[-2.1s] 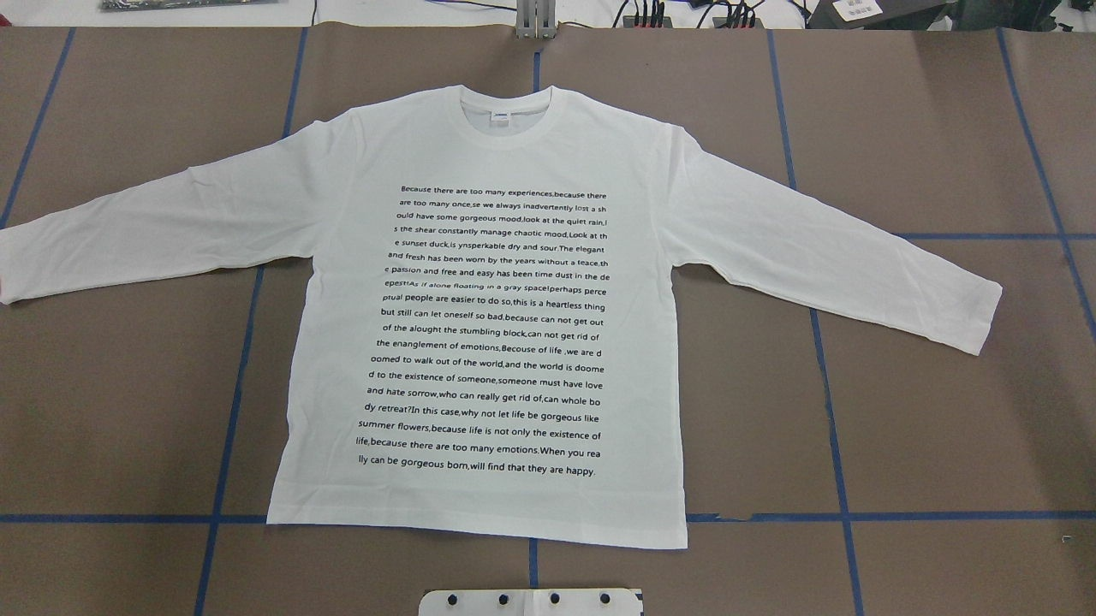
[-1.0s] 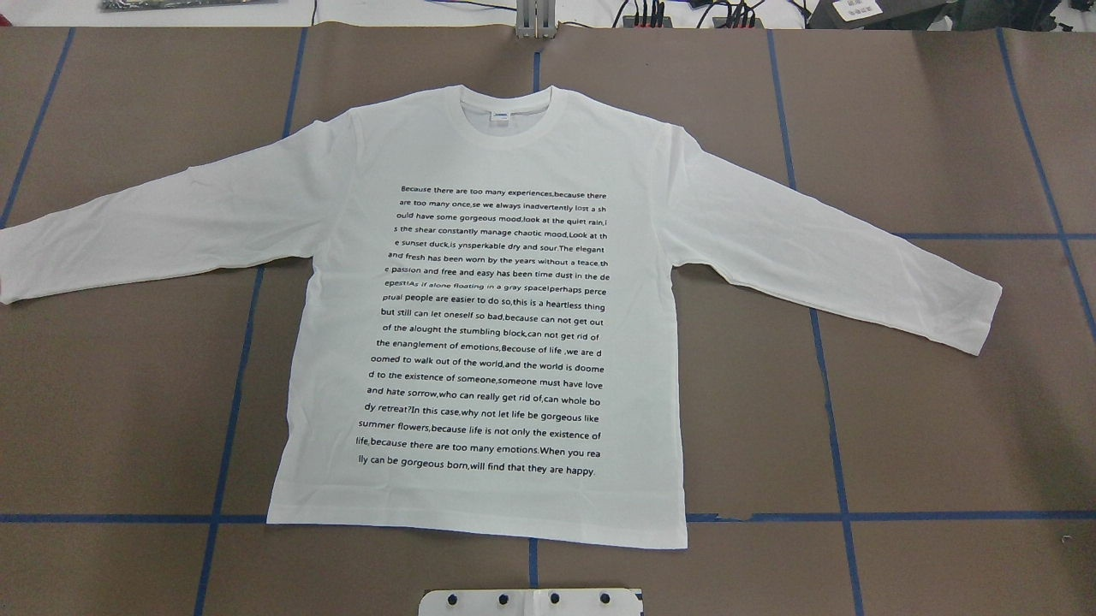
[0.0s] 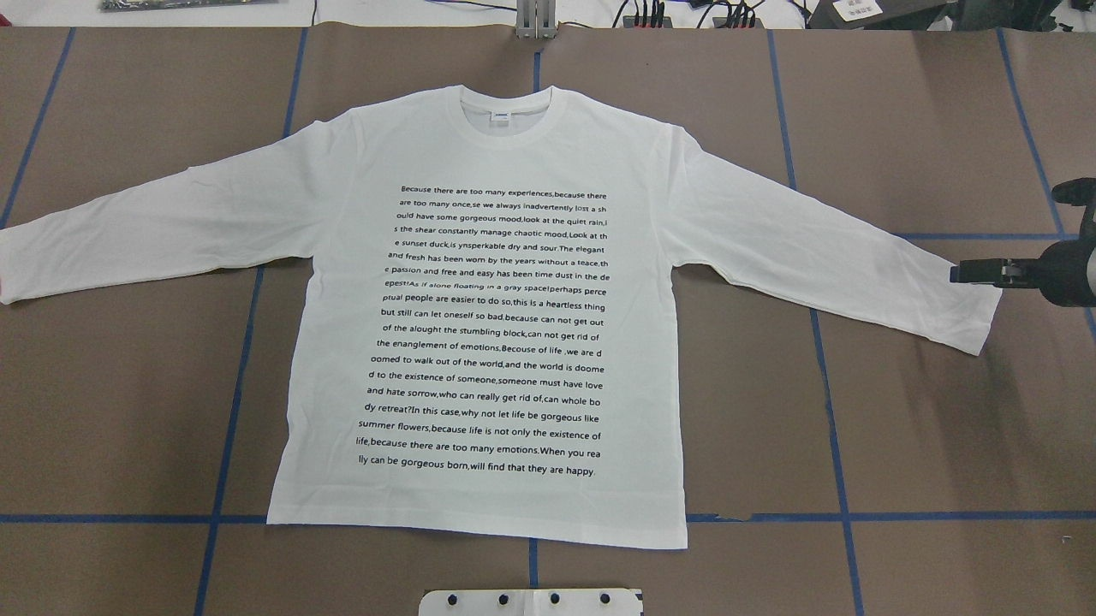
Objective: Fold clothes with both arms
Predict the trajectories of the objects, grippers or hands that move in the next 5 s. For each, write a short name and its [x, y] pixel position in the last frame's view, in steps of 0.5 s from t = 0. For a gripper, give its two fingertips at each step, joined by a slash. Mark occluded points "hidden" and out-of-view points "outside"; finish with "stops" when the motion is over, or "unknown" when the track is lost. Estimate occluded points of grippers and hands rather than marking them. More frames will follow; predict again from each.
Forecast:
white long-sleeve printed shirt: [491, 303] [491, 303] [491, 303] [490, 303] [487, 302] [485, 301] [473, 300] [460, 302] [450, 305] stops
robot's right gripper: [949, 276]/[1008, 281] [937, 311]/[995, 317] [947, 322]/[1003, 329] [941, 329]/[990, 335] [956, 328]/[961, 329] [921, 265]/[922, 266] [765, 160]/[765, 160] [556, 146]/[557, 146] [407, 145]/[408, 146] [350, 238]/[356, 238] [319, 268]/[374, 268]

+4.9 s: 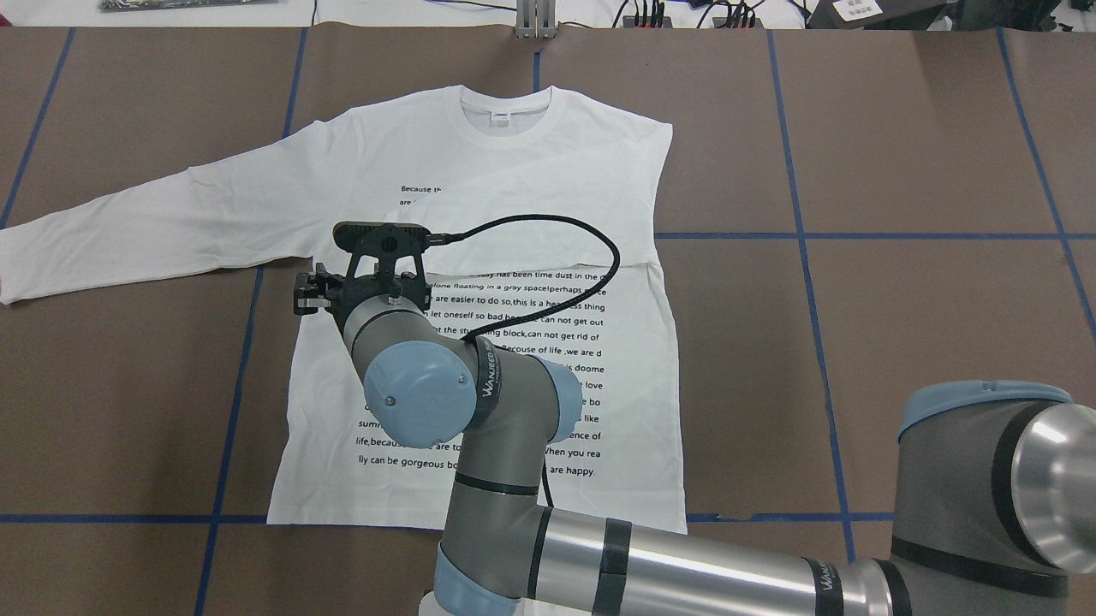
robot's left gripper: outside outside outside outside outside/[6, 253] outside/[23, 274] outside/[39, 287] [1, 285]/[44, 295] [8, 290]/[40, 298] [31, 288]/[32, 289] [92, 227]/[93, 228]
robot's right gripper: [321, 268]/[369, 268] [360, 238]/[432, 242] [539, 155]/[611, 160] [803, 129]/[875, 125] [915, 158]/[988, 150] [931, 160]/[1005, 153] stops

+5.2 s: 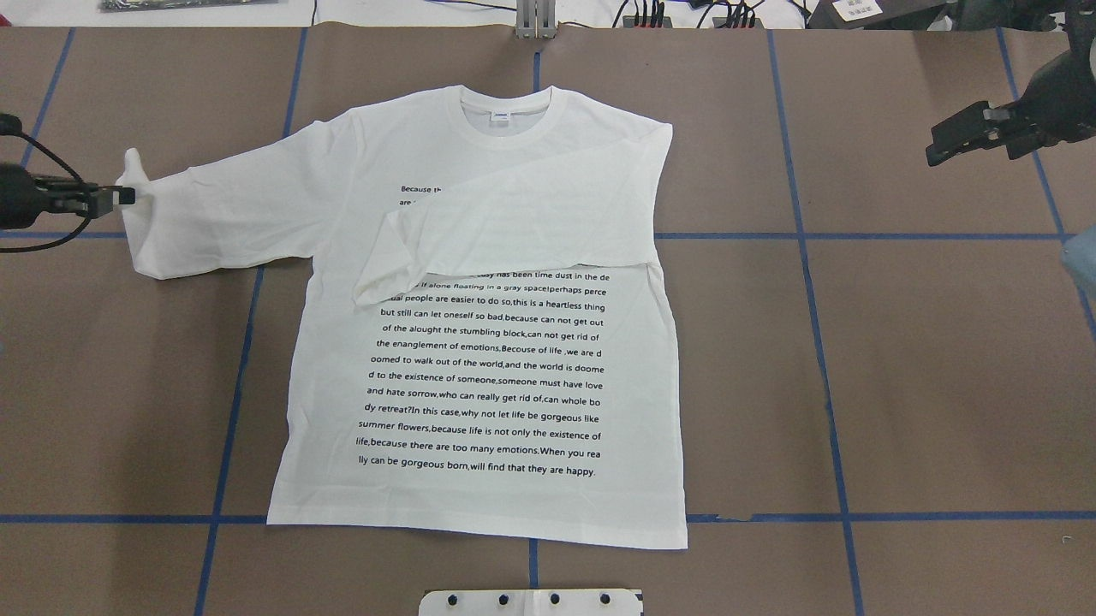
white long-sleeve printed shirt: [462, 310] [475, 311] [484, 317] [489, 321] stops
robot's left gripper: [138, 193]/[139, 193] [283, 102]/[285, 102] [465, 102]/[466, 101] [553, 178]/[555, 177] [583, 241]/[590, 241] [549, 255]/[596, 259] [426, 181]/[486, 200] [242, 92]/[294, 131] [185, 76]/[236, 119] stops
robot's right gripper: [929, 159]/[1003, 152] [929, 158]/[1003, 152] [929, 158]/[1004, 153] [931, 158]/[1005, 153] [931, 157]/[1005, 152] [890, 150]/[963, 144] [737, 174]/[809, 171] [615, 194]/[682, 192] [544, 215]/[607, 215] [513, 232]/[572, 238] [515, 229]/[572, 235]

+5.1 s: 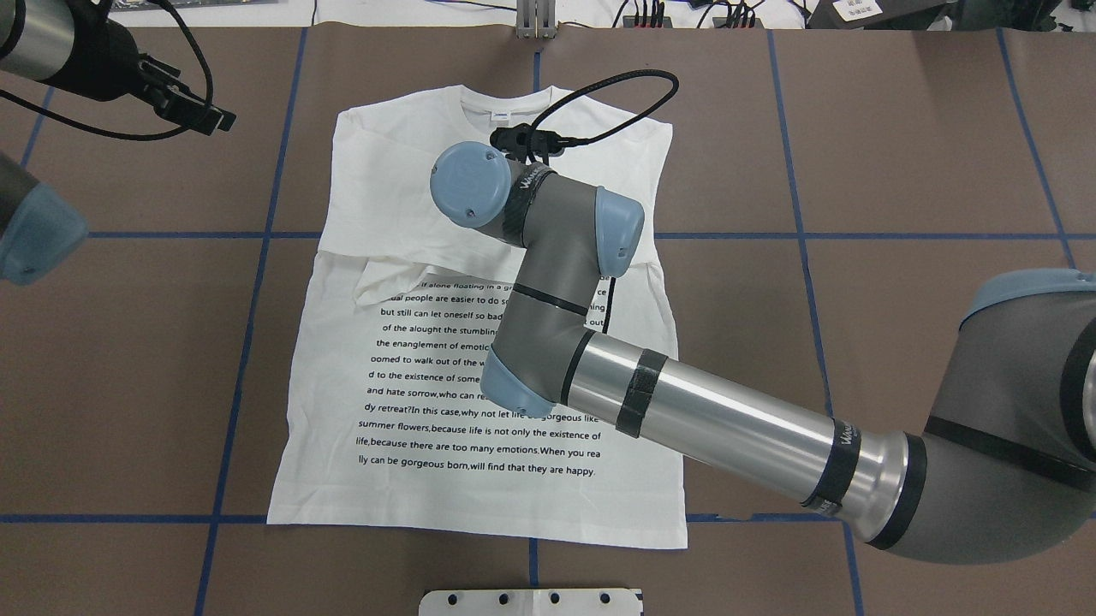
robot's right gripper: [515, 230]/[572, 236] [519, 240]/[576, 245] [530, 248]/[587, 251] [552, 253]/[609, 251] [632, 256]/[689, 243] [623, 223]/[684, 211] [511, 218]/[574, 221] [508, 237]/[558, 238] [521, 248]/[560, 248] [525, 252]/[561, 252] [541, 249]/[542, 249]

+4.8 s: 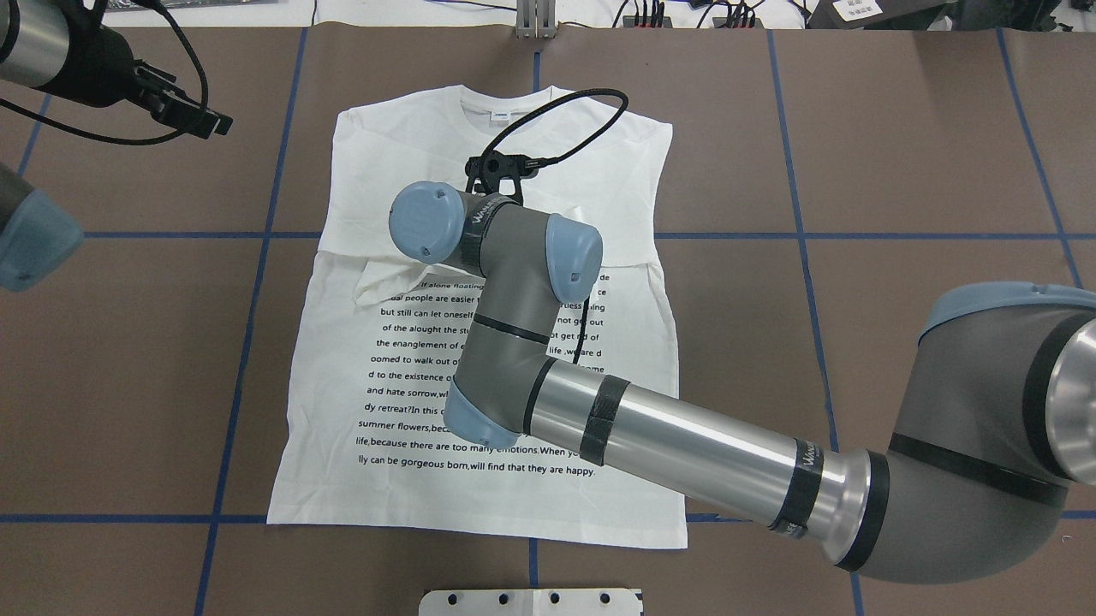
robot's left gripper: [176, 86]/[228, 126] [176, 87]/[228, 127] [175, 91]/[227, 131] [174, 92]/[226, 132] [179, 96]/[232, 134] [209, 198]/[265, 226] [247, 339]/[310, 354] [254, 434]/[320, 440] [262, 481]/[320, 483] [264, 486]/[302, 488] [278, 496]/[293, 496]
robot's right gripper: [531, 251]/[555, 251] [543, 245]/[544, 245] [618, 251]/[619, 251] [641, 246]/[645, 246] [623, 237]/[677, 235] [647, 317]/[718, 317] [664, 406]/[735, 410] [670, 435]/[741, 439] stops

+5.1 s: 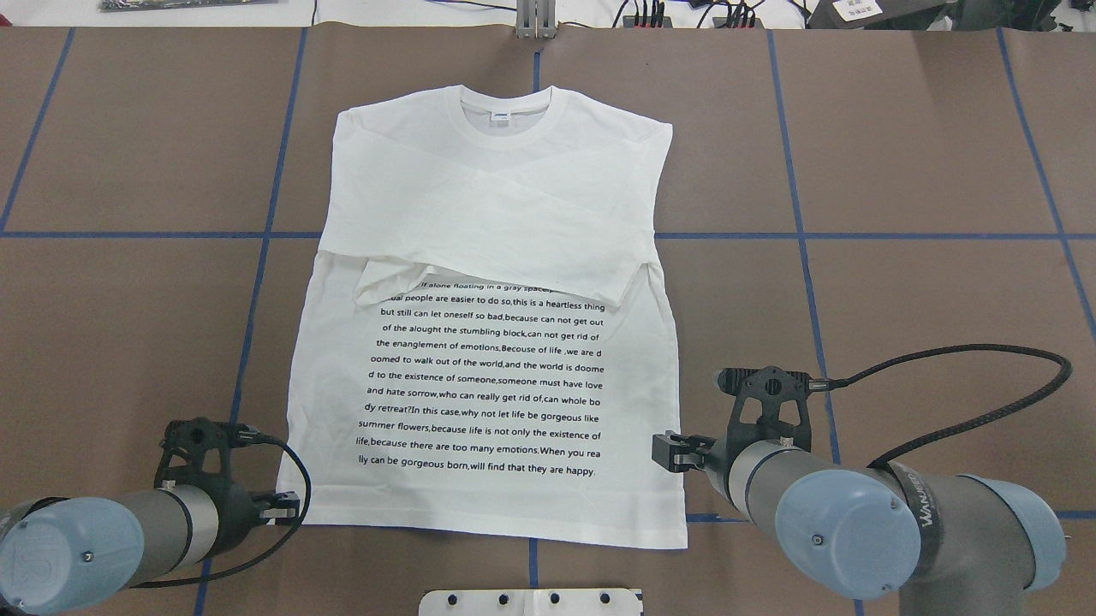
white long-sleeve printed shirt: [490, 323] [490, 323] [490, 323] [490, 323] [490, 323] [490, 323] [490, 323] [490, 323] [494, 332] [505, 353] [507, 409]
robot's left gripper: [278, 497]/[293, 498] [268, 501]/[289, 503] [273, 507]/[290, 508] [284, 508]/[285, 508] [299, 506]/[300, 506] [303, 506]/[304, 506] [303, 506]/[304, 506] [304, 505]/[305, 505] [309, 506]/[310, 506] [311, 537]/[312, 537] [253, 568]/[254, 568]
robot's right gripper: [669, 439]/[739, 442] [667, 441]/[738, 444] [667, 441]/[737, 444] [667, 444]/[737, 447] [662, 485]/[730, 499] [651, 528]/[708, 545] [654, 531]/[697, 545] [662, 533]/[685, 541] [673, 520]/[675, 521] [729, 525]/[731, 526] [782, 542]/[785, 543]

